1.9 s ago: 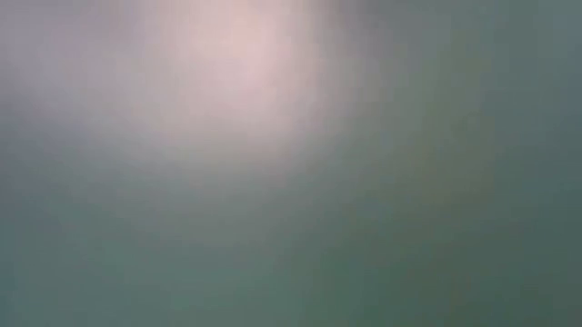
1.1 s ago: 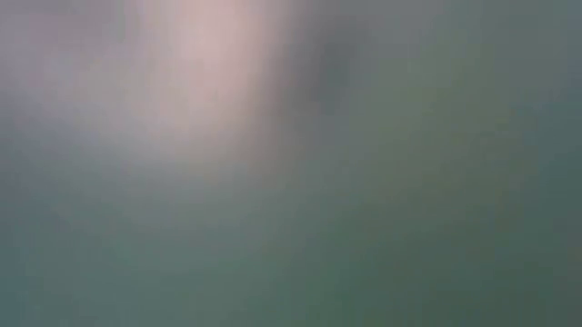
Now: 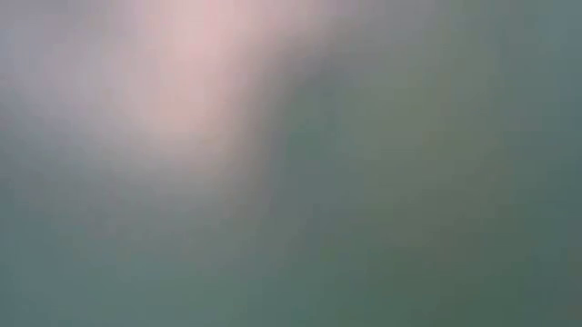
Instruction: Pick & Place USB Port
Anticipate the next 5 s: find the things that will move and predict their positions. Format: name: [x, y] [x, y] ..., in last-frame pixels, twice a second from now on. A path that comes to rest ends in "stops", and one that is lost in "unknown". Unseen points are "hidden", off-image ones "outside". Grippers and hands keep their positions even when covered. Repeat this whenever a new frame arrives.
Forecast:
teal plastic bin: [291, 163] [291, 163] [291, 163] [291, 163] [291, 163] [291, 163] [270, 162] [231, 161] [214, 160] stops

